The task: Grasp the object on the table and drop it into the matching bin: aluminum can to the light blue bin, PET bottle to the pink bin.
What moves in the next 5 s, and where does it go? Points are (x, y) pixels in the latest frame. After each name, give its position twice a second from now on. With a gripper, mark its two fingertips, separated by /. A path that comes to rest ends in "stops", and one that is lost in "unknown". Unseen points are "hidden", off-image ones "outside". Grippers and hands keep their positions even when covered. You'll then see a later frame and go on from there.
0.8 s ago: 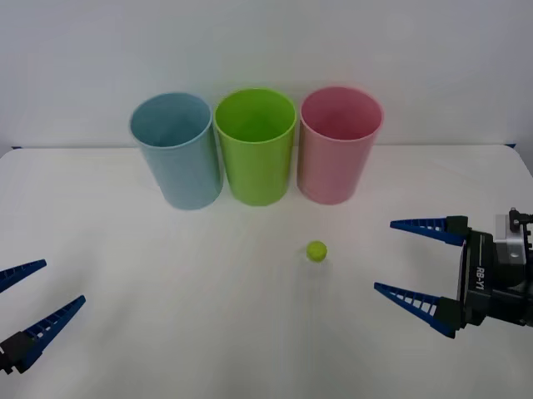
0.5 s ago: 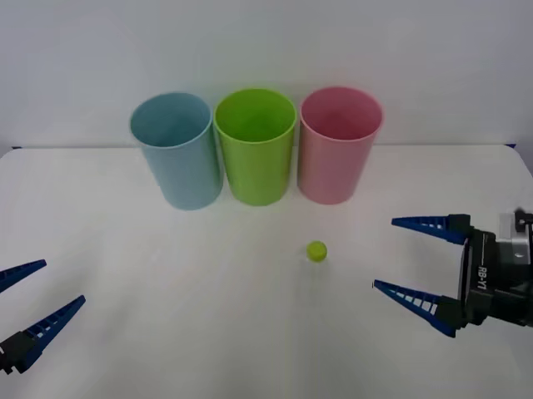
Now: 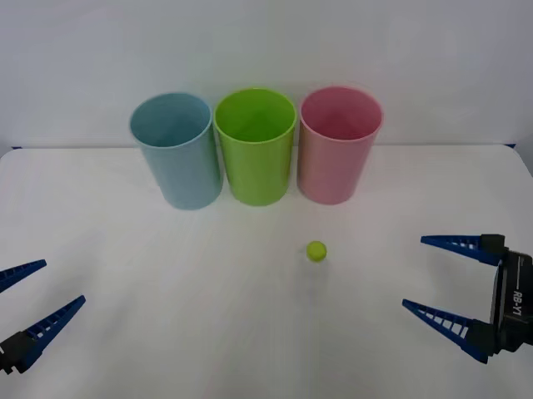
clear PET bottle with green cap: (311, 280) (311, 280) (311, 280) (311, 280) (311, 280) (311, 280) (311, 280) (310, 272) (330, 262) (356, 242) (393, 189)
robot's right gripper: (405, 295)/(422, 237) (413, 327)/(430, 272) (379, 333)/(400, 286) (340, 314)/(366, 272) (311, 307)/(339, 266) (289, 298)/(319, 259) (284, 291)/(314, 254) (295, 276)/(305, 263) (305, 268)/(305, 268) (335, 253)/(336, 252) (373, 185)/(374, 185)

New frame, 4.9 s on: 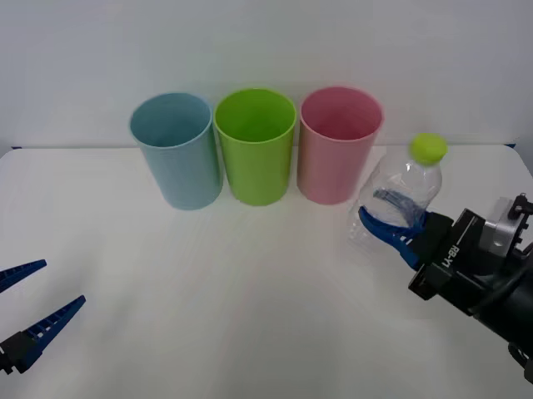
clear PET bottle with green cap: (395, 196) (382, 140) (369, 85) (358, 46) (354, 52) (349, 89) (341, 143) stops
robot's right gripper: (369, 197)/(369, 196) (378, 113)/(379, 112) (357, 62)/(358, 62) (343, 52)/(343, 51) (343, 58)/(345, 57) (323, 66)/(365, 50) (318, 67)/(366, 50) (311, 78)/(355, 56) (350, 163)/(383, 125) (388, 252)/(410, 204) (406, 292)/(426, 241)

